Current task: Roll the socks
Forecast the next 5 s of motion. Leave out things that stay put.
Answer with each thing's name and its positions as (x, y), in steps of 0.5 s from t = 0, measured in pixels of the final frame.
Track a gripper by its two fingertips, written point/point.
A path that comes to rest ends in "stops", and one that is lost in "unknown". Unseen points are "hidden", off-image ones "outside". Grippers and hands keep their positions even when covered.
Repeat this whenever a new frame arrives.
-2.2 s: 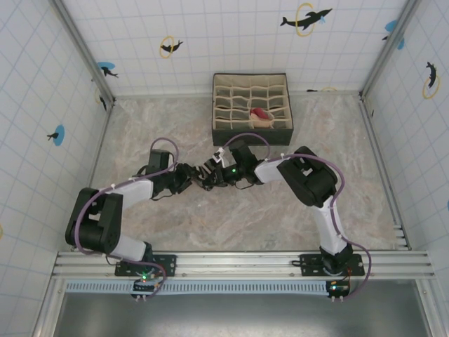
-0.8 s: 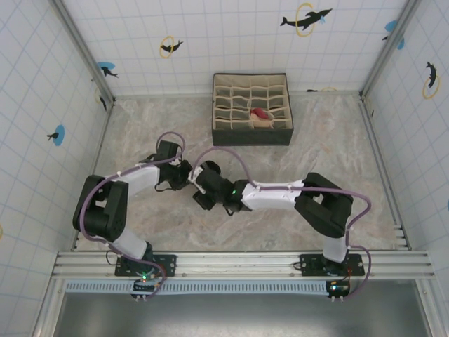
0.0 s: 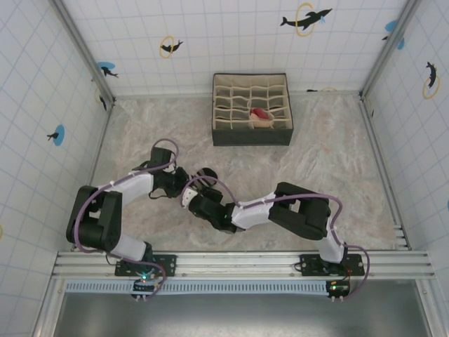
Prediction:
robot's left gripper: (191, 187)/(192, 185) (191, 188)/(193, 187) (183, 192)/(193, 181) (173, 183)/(183, 170) (179, 190)/(188, 178) (190, 186)/(197, 176) (194, 181)/(198, 174) (196, 175)/(197, 174) (194, 177)/(196, 176) (194, 182)/(195, 181) (194, 184)/(196, 183)
robot's right gripper: (197, 200)/(205, 186) (197, 197)/(202, 188) (197, 193)/(199, 190) (198, 188)/(201, 186) (204, 183)/(206, 182) (203, 183)/(205, 183) (203, 183)/(205, 183) (204, 184)/(210, 184) (203, 190)/(214, 182) (193, 199)/(201, 183) (197, 196)/(203, 181)

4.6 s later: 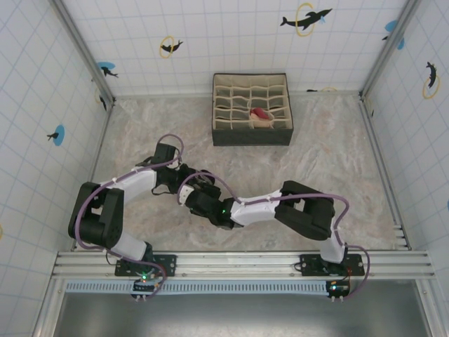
black and white striped socks: (203, 180) (203, 180) (201, 180) (197, 182) (192, 174) (196, 174) (199, 173) (203, 173) stops
robot's left gripper: (194, 183)/(196, 182) (194, 184)/(195, 183) (189, 185)/(193, 182) (177, 187)/(188, 176) (175, 187)/(185, 174) (177, 187)/(187, 175) (186, 183)/(194, 173) (190, 181)/(197, 170) (193, 178)/(200, 168) (192, 174)/(201, 164) (195, 177)/(202, 168)
robot's right gripper: (196, 199)/(203, 184) (197, 194)/(203, 181) (197, 190)/(199, 188) (191, 190)/(192, 188) (197, 184)/(198, 182) (198, 180)/(199, 179) (202, 179)/(204, 179) stops

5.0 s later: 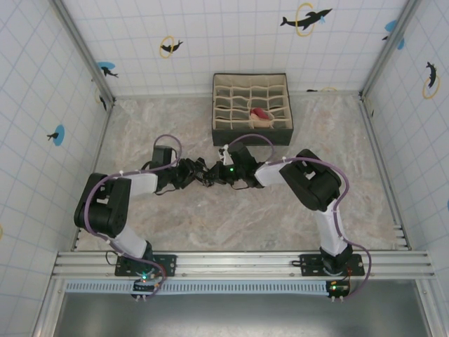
black and white striped socks: (203, 173) (204, 173) (208, 173) (213, 174) (212, 175) (219, 167) (231, 151) (250, 130) (257, 124) (246, 122) (231, 125)
fabric organizer box with compartments: (253, 110) (253, 110) (253, 110) (253, 110) (253, 110) (253, 110) (253, 110) (253, 110) (252, 110) (247, 122) (241, 133)
robot's left gripper: (195, 177)/(202, 168) (200, 172)/(201, 170) (202, 172)/(204, 171) (207, 174)/(210, 172) (208, 173)/(210, 172) (206, 176)/(214, 170) (203, 144)/(215, 136) (208, 126)/(217, 121) (214, 130)/(218, 128) (208, 138)/(208, 138) (198, 154)/(199, 153)
robot's right gripper: (205, 177)/(206, 178) (204, 176)/(207, 177) (209, 177)/(221, 180) (212, 176)/(225, 179) (211, 178)/(217, 180) (216, 177)/(220, 178) (233, 157)/(237, 156) (257, 138)/(262, 136) (265, 134)/(271, 132) (251, 128)/(256, 126) (238, 136)/(242, 134)

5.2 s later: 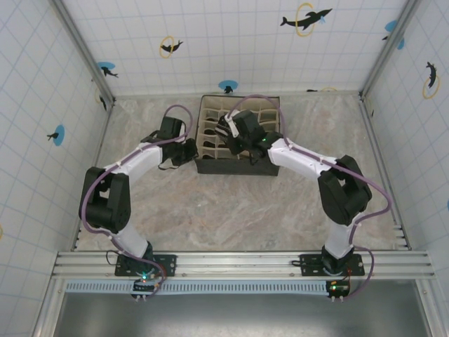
black and white striped socks: (224, 128) (220, 132) (216, 124) (221, 137) (223, 143) (223, 145) stops
fabric organizer box with compartments: (239, 136) (237, 135) (237, 135) (239, 138) (241, 142) (242, 144) (244, 145) (243, 143) stops
robot's right gripper: (230, 138)/(234, 136) (225, 140)/(229, 138) (222, 132)/(226, 130) (226, 145)/(230, 142) (230, 151)/(234, 147) (233, 156)/(236, 153) (234, 158)/(237, 154) (234, 156)/(237, 153) (235, 157)/(238, 153) (234, 157)/(237, 153) (232, 158)/(237, 150)

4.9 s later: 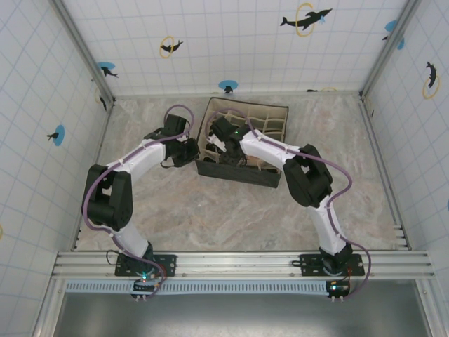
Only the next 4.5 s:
black and white striped socks: (222, 147) (223, 144) (224, 133) stops
fabric organizer box with compartments: (242, 143) (240, 138) (239, 126) stops
robot's left gripper: (197, 157)/(197, 156) (196, 155)/(197, 155) (198, 147)/(201, 145) (183, 135)/(201, 123) (149, 155)/(171, 149) (130, 181)/(152, 174) (135, 179)/(157, 174) (131, 176)/(154, 171) stops
robot's right gripper: (232, 157)/(237, 151) (228, 153)/(238, 143) (232, 130)/(250, 119) (275, 145)/(302, 139) (310, 163)/(337, 166) (317, 173)/(343, 176) (309, 163)/(336, 165) (312, 162)/(338, 164) (319, 167)/(344, 174) (318, 169)/(343, 175)

